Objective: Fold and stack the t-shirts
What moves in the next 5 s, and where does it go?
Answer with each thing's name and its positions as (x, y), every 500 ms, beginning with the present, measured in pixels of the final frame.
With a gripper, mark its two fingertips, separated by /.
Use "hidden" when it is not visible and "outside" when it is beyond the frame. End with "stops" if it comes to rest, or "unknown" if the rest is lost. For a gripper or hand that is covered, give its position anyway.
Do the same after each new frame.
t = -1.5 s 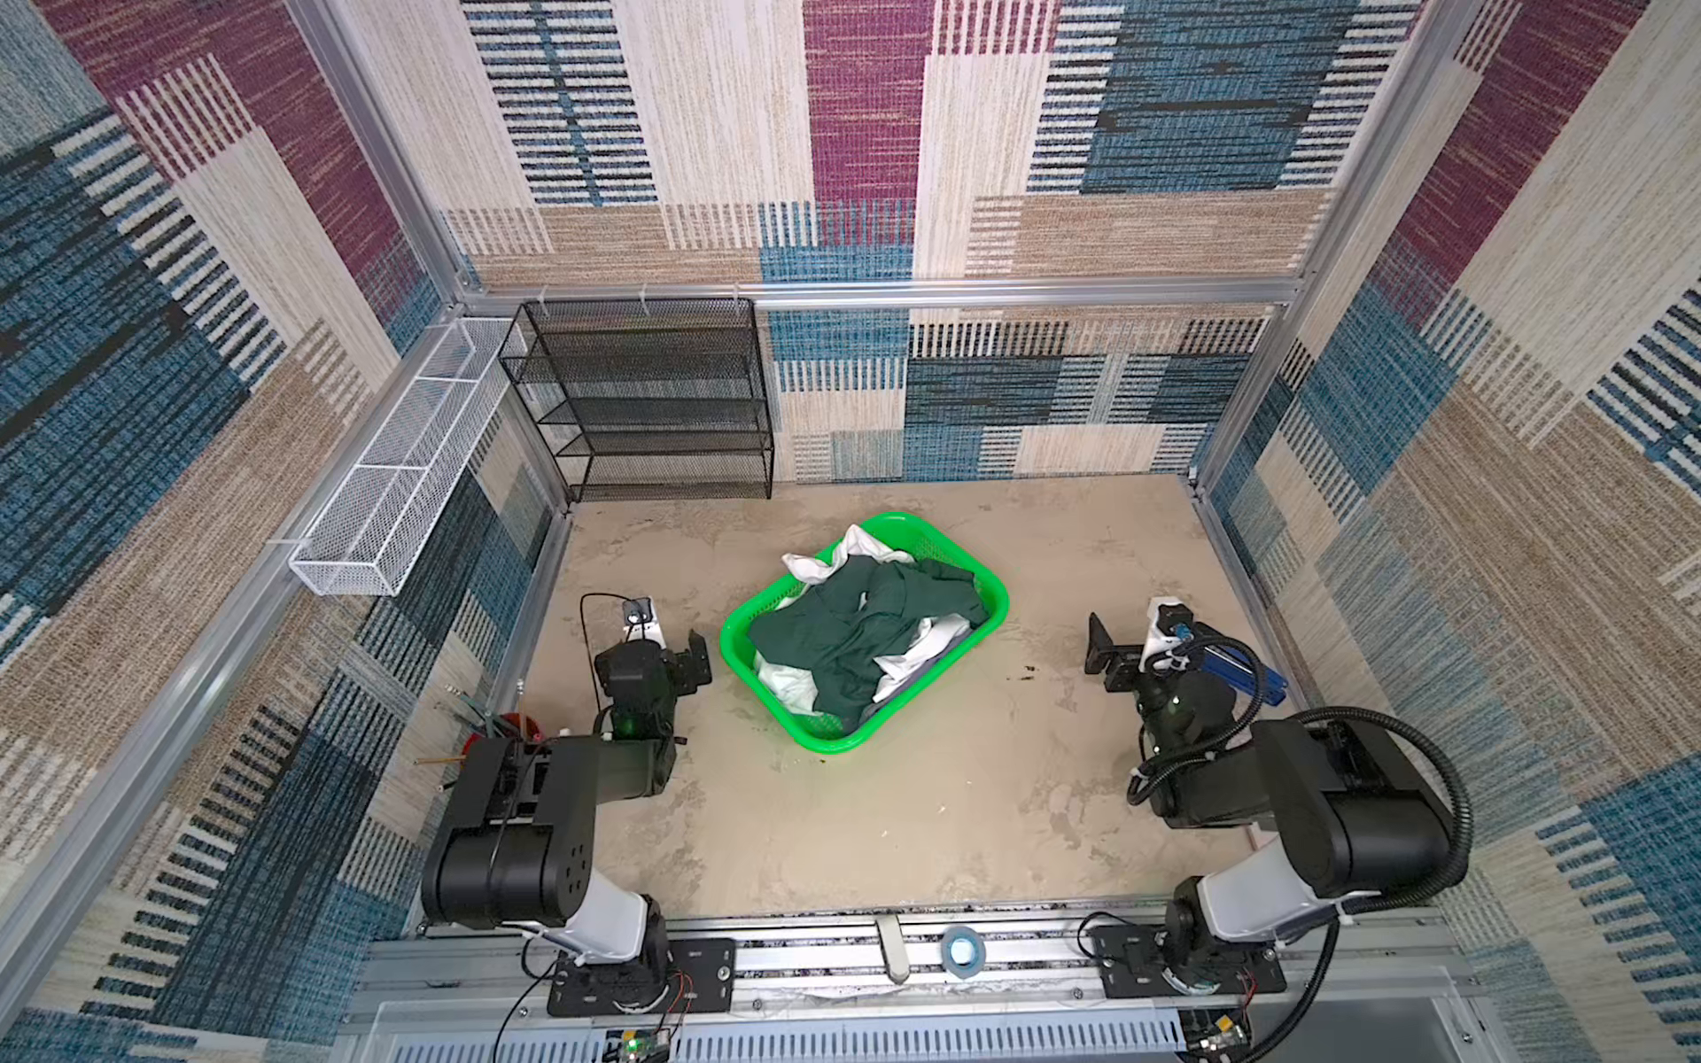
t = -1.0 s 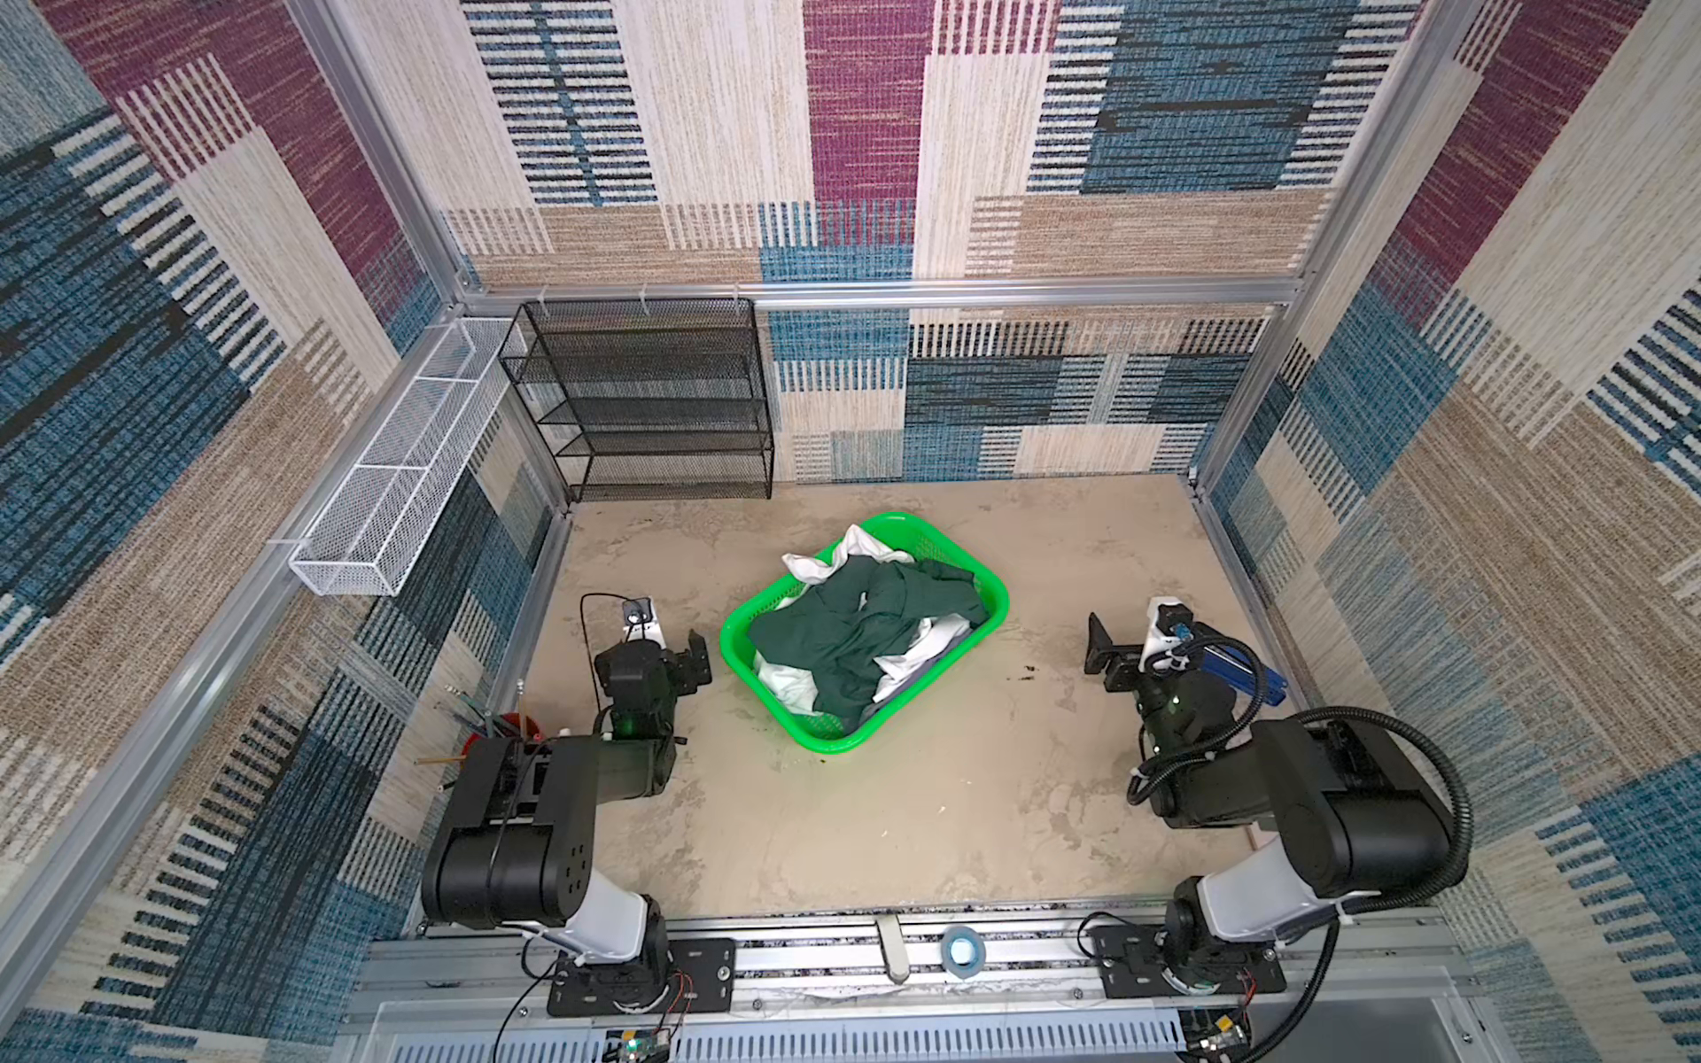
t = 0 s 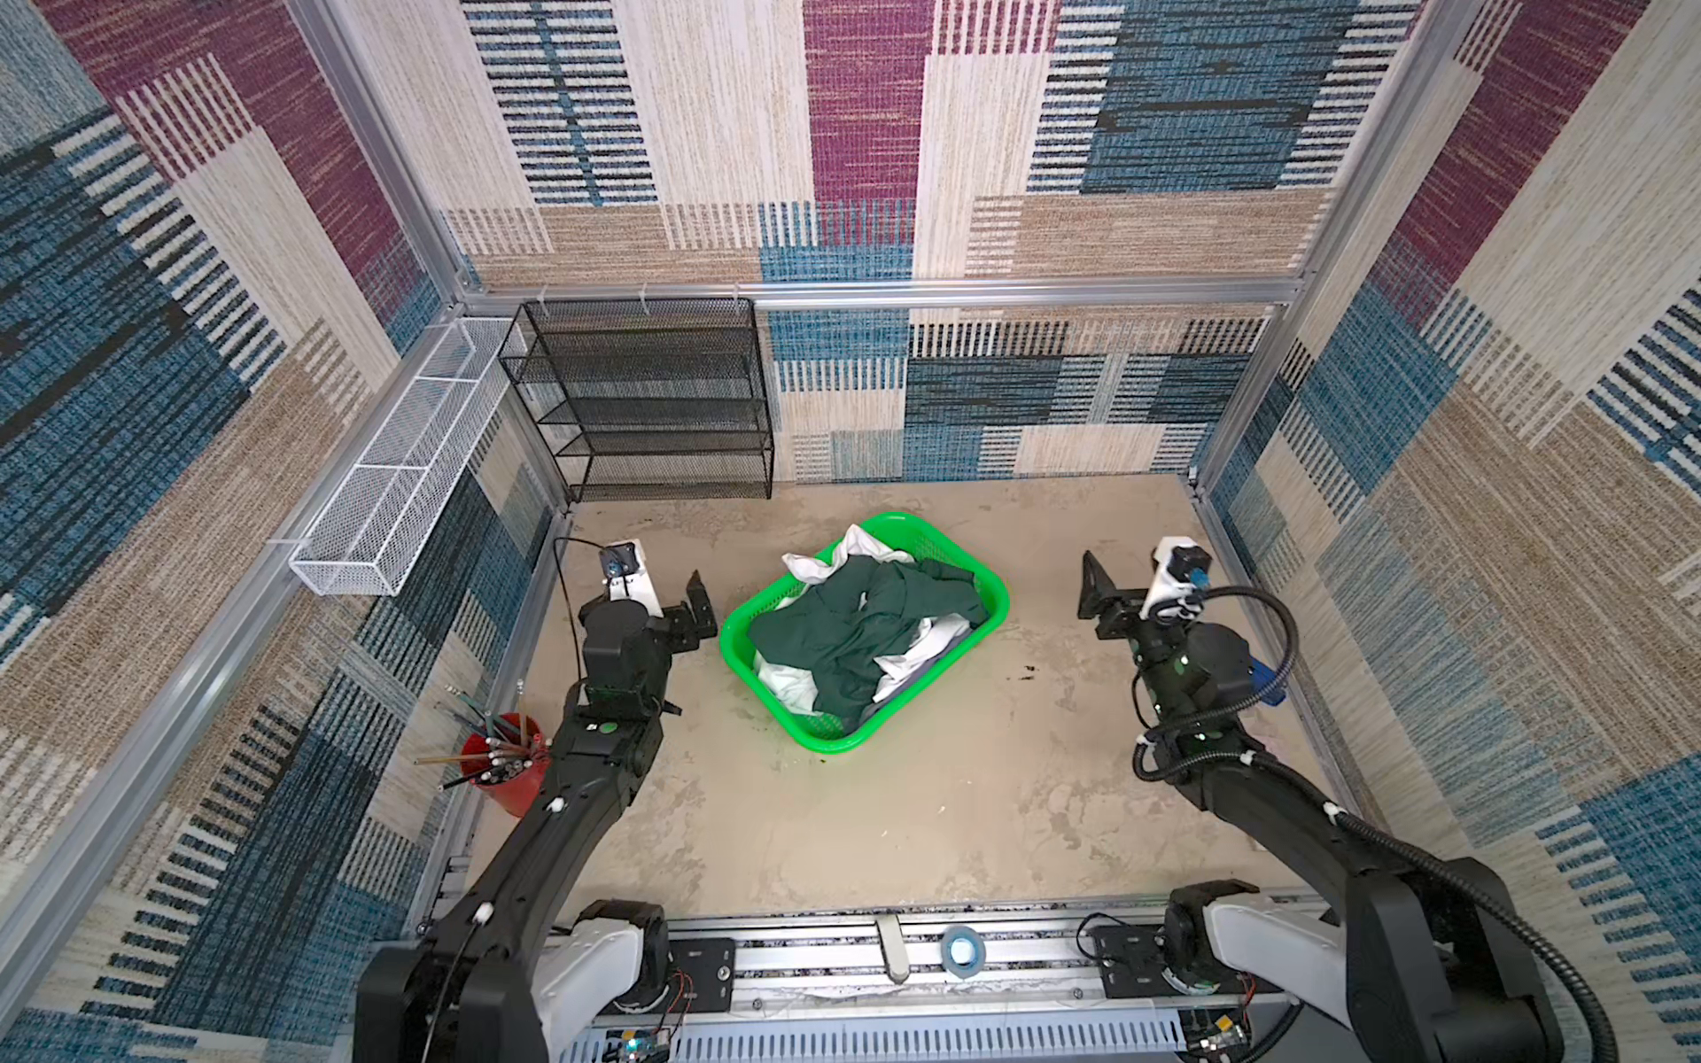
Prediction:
green plastic basket: (866, 632) (866, 632) (866, 632) (870, 620) (956, 567) (1109, 513) (1141, 498) stops
dark green t-shirt: (861, 625) (861, 625) (861, 625) (870, 610) (957, 561) (1102, 506) (1135, 483) (1131, 483) (1124, 486) (1122, 486) (1116, 467)
white t-shirt: (858, 625) (858, 625) (858, 625) (866, 612) (955, 558) (1101, 501) (1128, 482) stops
left gripper: (614, 574)/(696, 571) (654, 632)/(716, 638) (694, 690)/(735, 704) (702, 702)/(739, 718) (728, 655)/(765, 674) (800, 552)/(838, 580) (850, 533)/(885, 559) (855, 539)/(890, 566) (860, 541)/(895, 567) (864, 544)/(901, 572) (870, 547)/(907, 577)
right gripper: (1087, 553)/(1172, 555) (939, 624)/(995, 621) (790, 695)/(817, 686) (769, 702)/(783, 694) (847, 642)/(857, 634) (976, 546)/(987, 538) (1008, 512)/(1019, 507) (1043, 487)/(1072, 486) (1112, 479)/(1142, 484) (1129, 489)/(1150, 491) (1146, 439)/(1154, 438)

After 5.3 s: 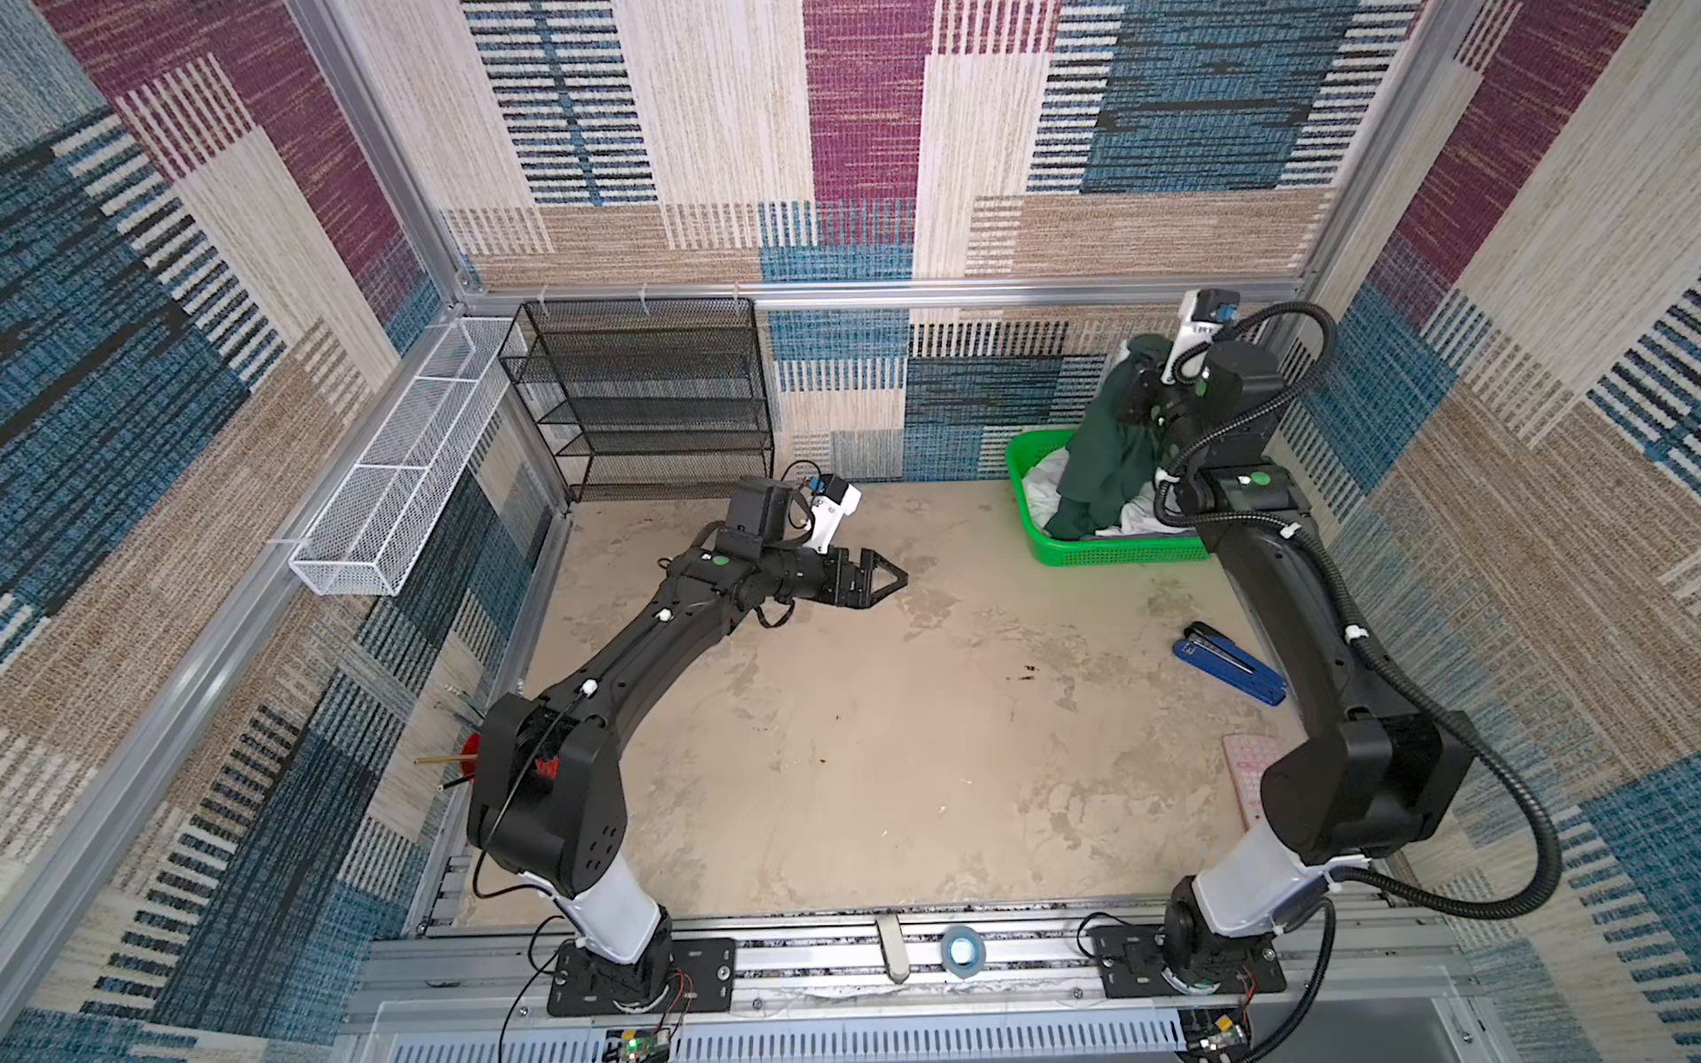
dark green t-shirt: (1111, 438) (1013, 564) (935, 666) (934, 672) (939, 667) (927, 640) (896, 625) (889, 625) (898, 622) (888, 654) (880, 680)
left gripper: (872, 547)/(909, 577) (838, 587)/(872, 611) (823, 637)/(850, 656) (876, 708)/(880, 730) (878, 696)/(880, 707) (861, 611)/(861, 621) (819, 556)/(819, 566) (787, 555)/(789, 566) (744, 563)/(749, 574) (746, 605)/(751, 614) (749, 639)/(756, 648)
right gripper: (1143, 364)/(1151, 361) (1040, 469)/(1046, 463) (958, 556)/(965, 546) (973, 593)/(986, 569) (1013, 681)/(1028, 651) (998, 691)/(1019, 669) (977, 675)/(983, 663) (981, 639)/(985, 628) (999, 561)/(1005, 553) (980, 607)/(993, 590) (968, 660)/(985, 636)

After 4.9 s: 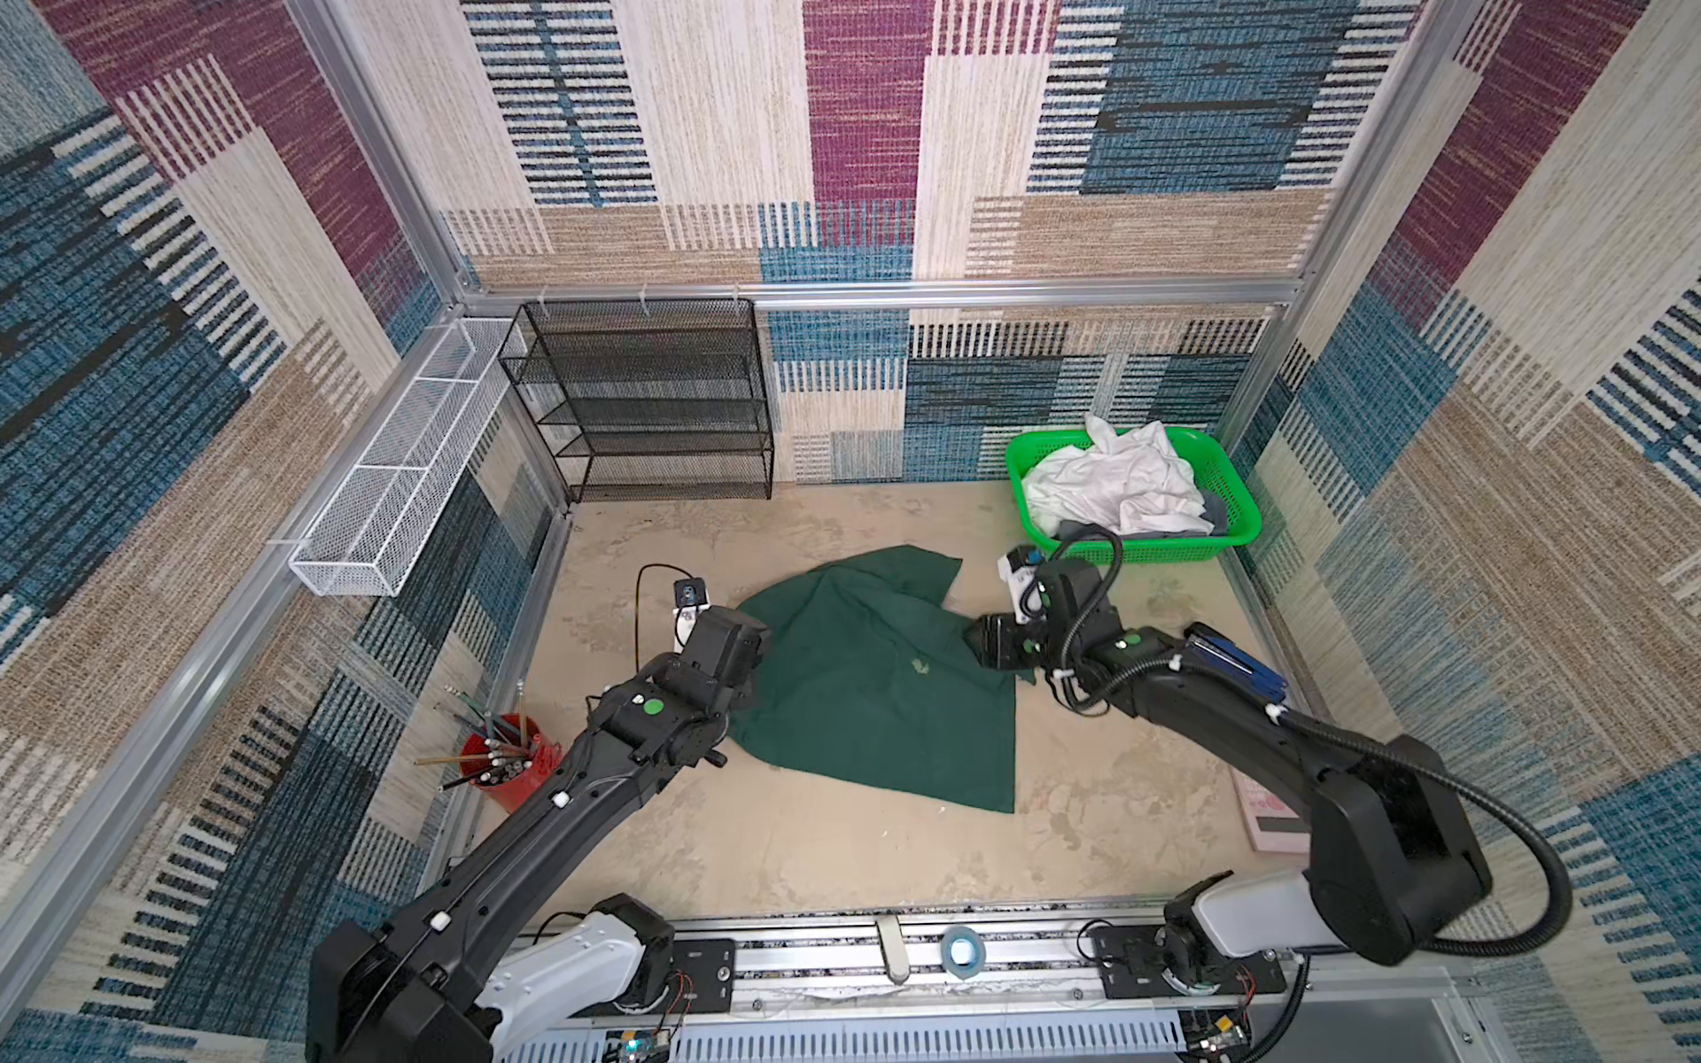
dark green t-shirt: (880, 680) (880, 680) (880, 680) (880, 680) (880, 680) (876, 672) (885, 667) (898, 663) (912, 659) stops
left gripper: (747, 638)/(752, 646) (756, 642)/(770, 655) (763, 643)/(785, 660) (744, 653)/(770, 668) (735, 669)/(761, 685) (727, 681)/(754, 697) (752, 675)/(776, 691) (785, 664)/(807, 682) (819, 654)/(837, 672) (816, 666)/(828, 679) (813, 678)/(819, 686)
right gripper: (965, 643)/(983, 619) (982, 729)/(994, 702) (997, 781)/(1003, 751) (1018, 712)/(1028, 682) (1004, 782)/(1010, 767) (1006, 749)/(1009, 739) (1015, 718)/(1018, 707) (1024, 695)/(1027, 684) (1034, 672)/(1037, 662) stops

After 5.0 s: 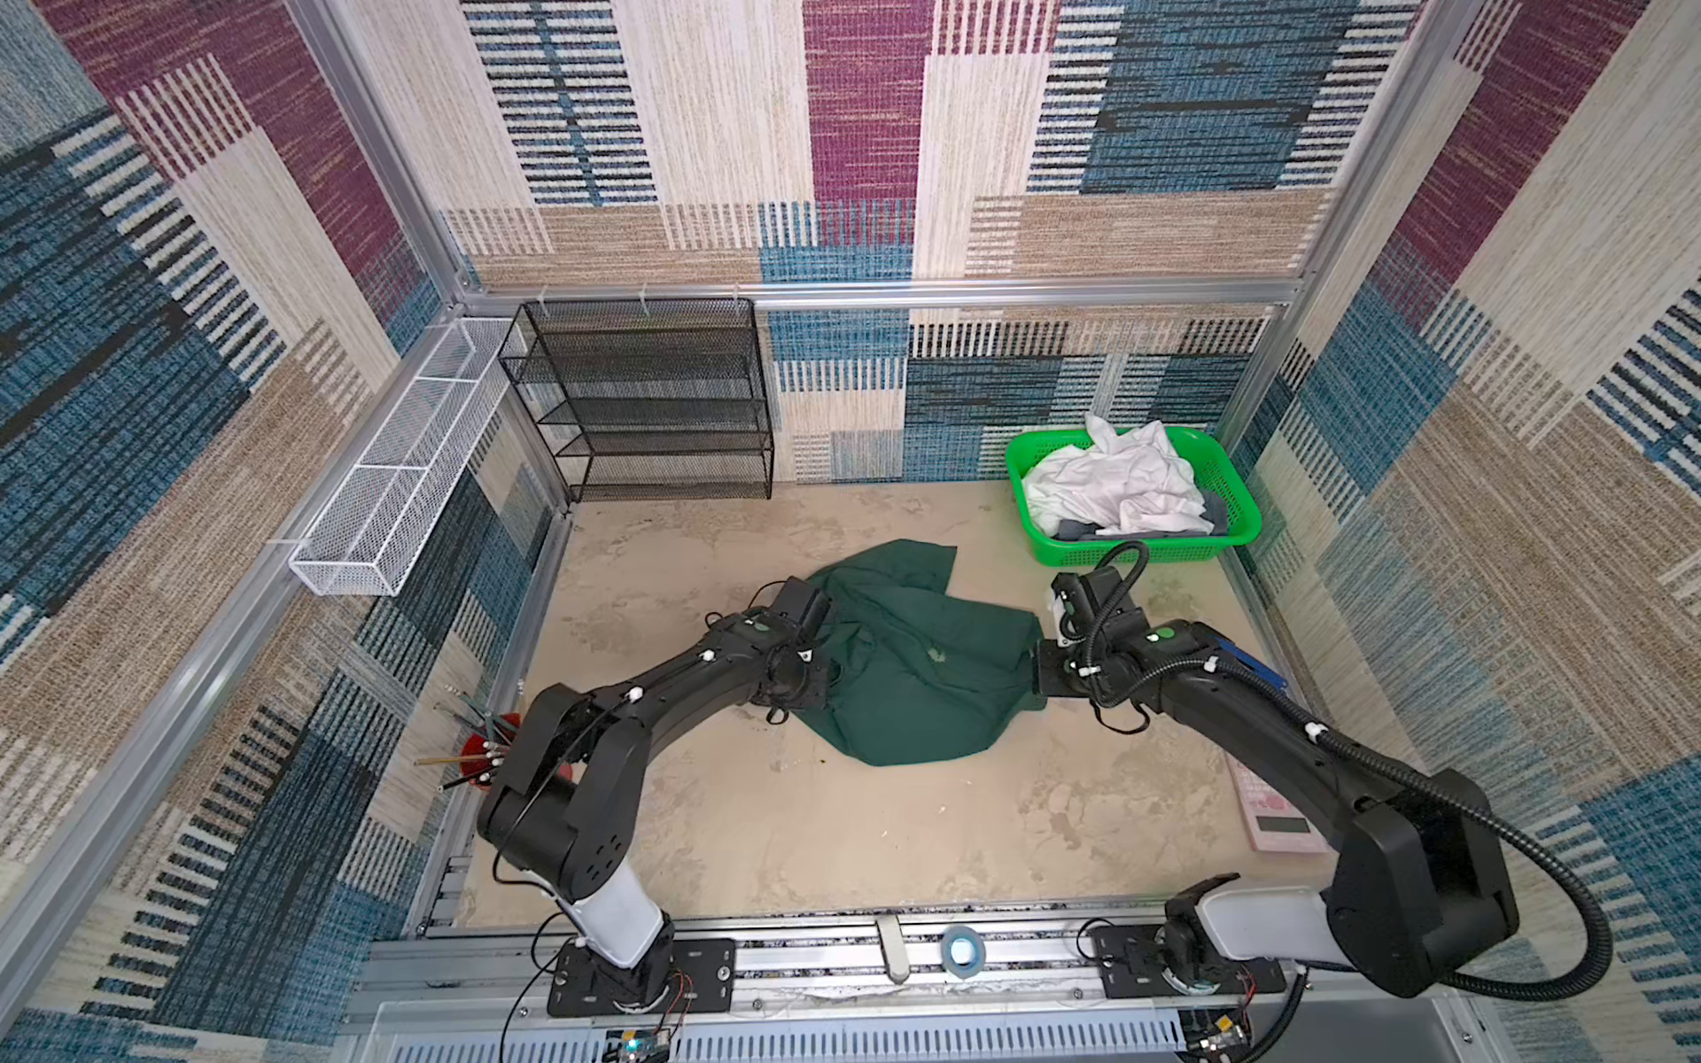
dark green t-shirt: (912, 659) (854, 647) (817, 652) (813, 670) (815, 661) (819, 638) (822, 615) (831, 640) (844, 697) (856, 755) (859, 749)
left gripper: (813, 678)/(819, 686) (722, 593)/(727, 603) (677, 608)/(682, 618) (691, 707)/(696, 715) (678, 689)/(684, 697) (647, 643)/(654, 651) (616, 598)/(623, 606) (624, 574)/(632, 582) (657, 565)/(665, 573) (691, 555)/(699, 563) (719, 596)/(727, 601)
right gripper: (1034, 678)/(1039, 651) (1026, 575)/(1051, 556) (976, 575)/(1006, 557) (889, 670)/(903, 652) (878, 644)/(886, 634) (926, 567)/(934, 558) (975, 491)/(983, 482) (1009, 481)/(1017, 473) (1035, 515)/(1043, 509) (1060, 550)/(1068, 545) (1016, 573)/(1024, 567)

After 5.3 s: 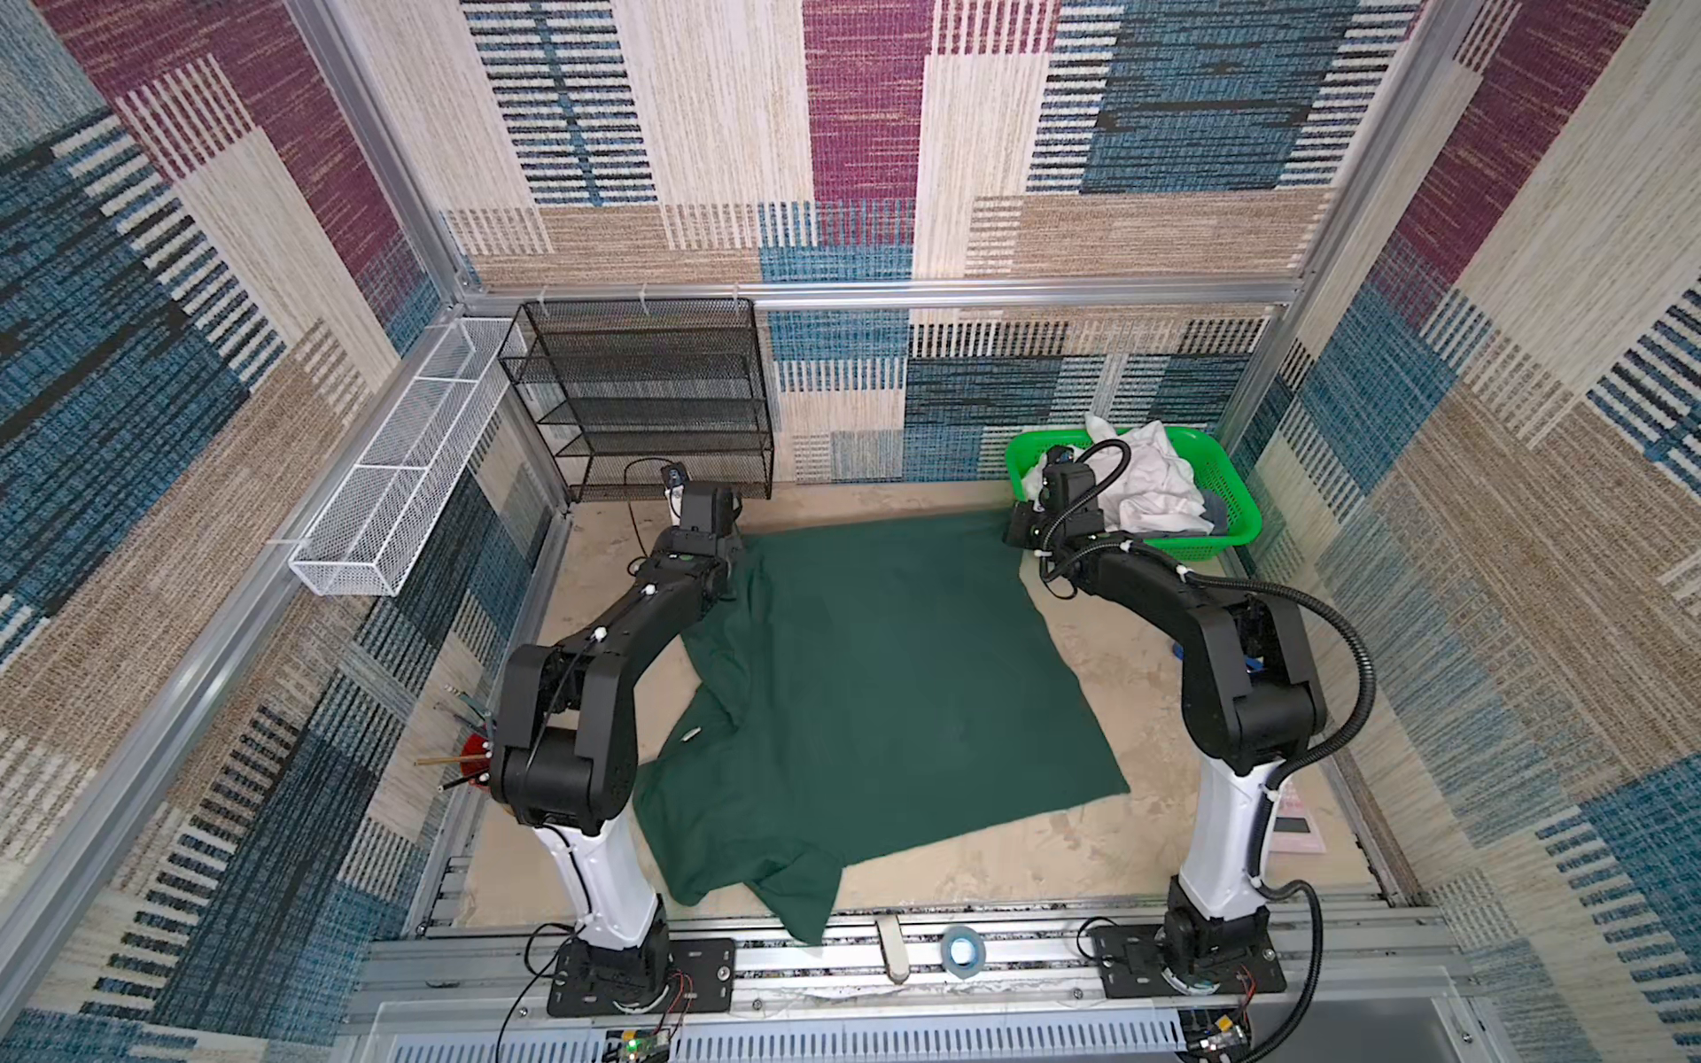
dark green t-shirt: (872, 704) (866, 699) (866, 699) (864, 710) (845, 741) (845, 741) (845, 741) (845, 741) (845, 741) (853, 752) (862, 765)
left gripper: (726, 537)/(734, 542) (702, 640)/(734, 648) (722, 685)/(751, 684) (691, 680)/(699, 683) (646, 672)/(654, 675) (696, 590)/(723, 590) (721, 586)/(734, 588) (747, 568)/(757, 570) (773, 546)/(784, 549) (752, 588)/(770, 585) (718, 645)/(745, 635)
right gripper: (1010, 521)/(1018, 516) (986, 566)/(994, 537) (982, 652)/(992, 634) (997, 691)/(1005, 680) (986, 736)/(999, 710) (922, 619)/(933, 601) (927, 619)/(933, 607) (930, 622)/(935, 612) (932, 626)/(938, 616) (950, 648)/(955, 637) (971, 674)/(976, 663)

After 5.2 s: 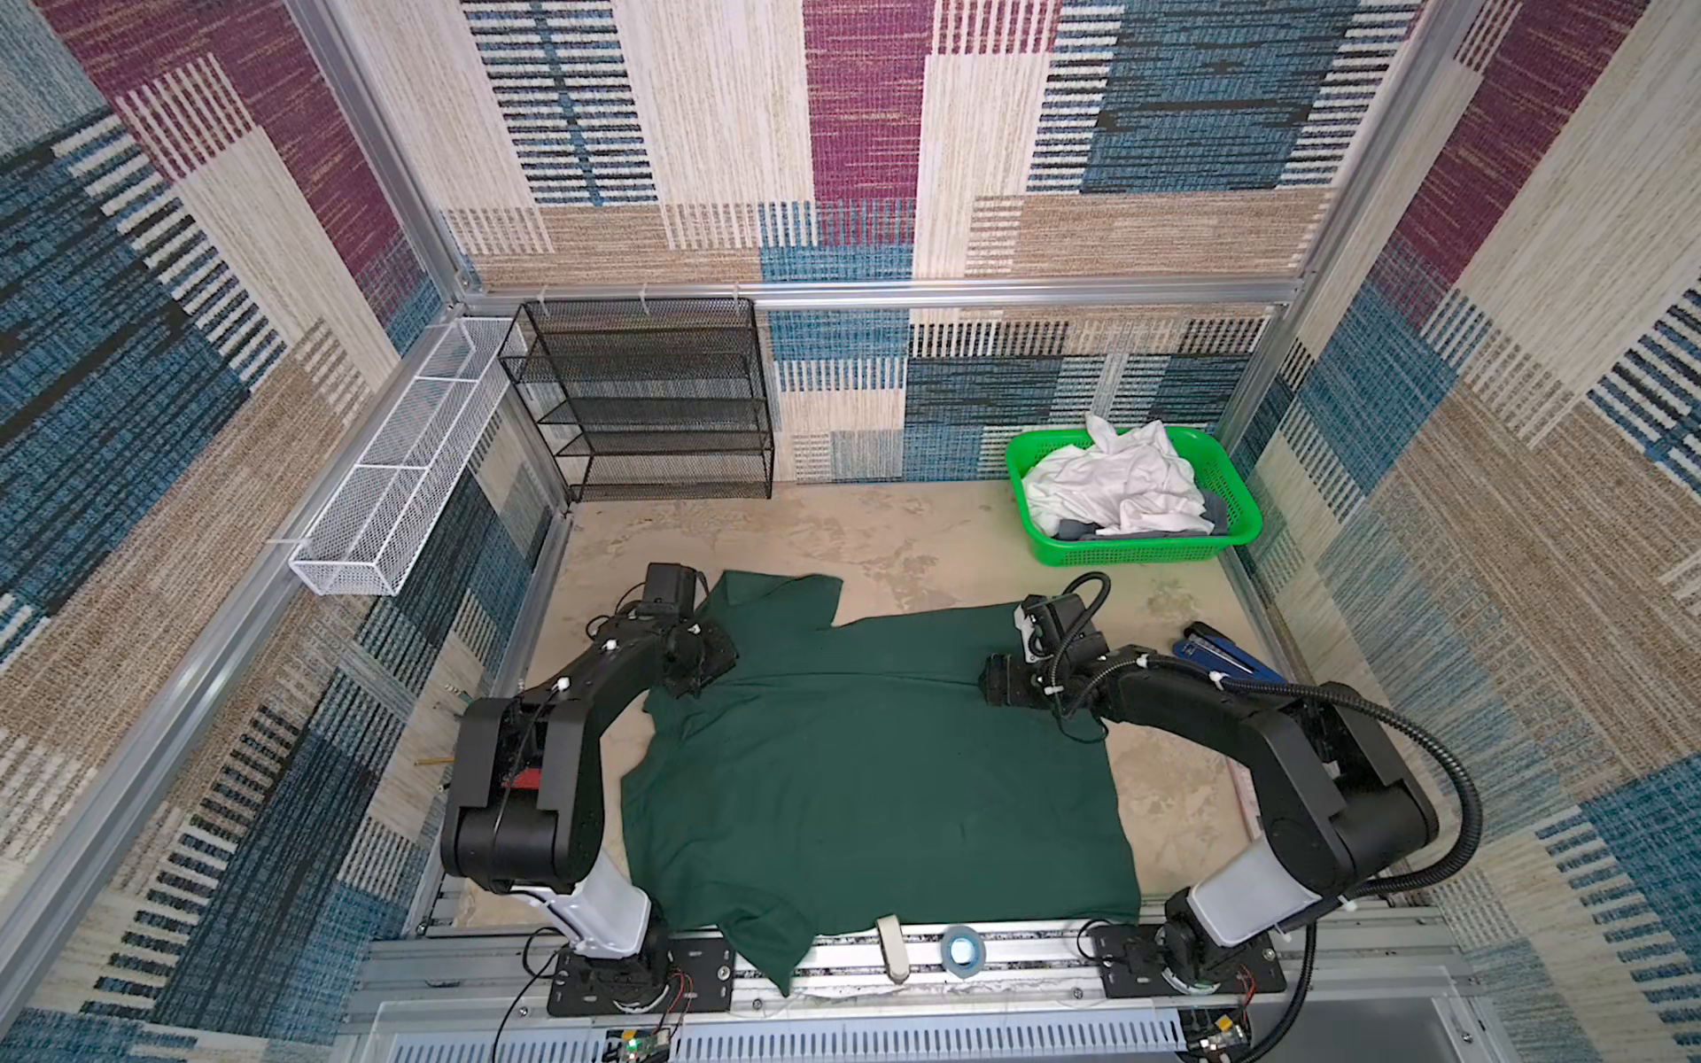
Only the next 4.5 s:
left gripper: (702, 672)/(734, 659) (723, 604)/(745, 596) (742, 586)/(753, 586) (764, 556)/(777, 560) (774, 531)/(797, 539) (758, 587)/(781, 581) (769, 562)/(780, 559) (781, 538)/(791, 538) (776, 546)/(794, 550) (748, 604)/(768, 604)

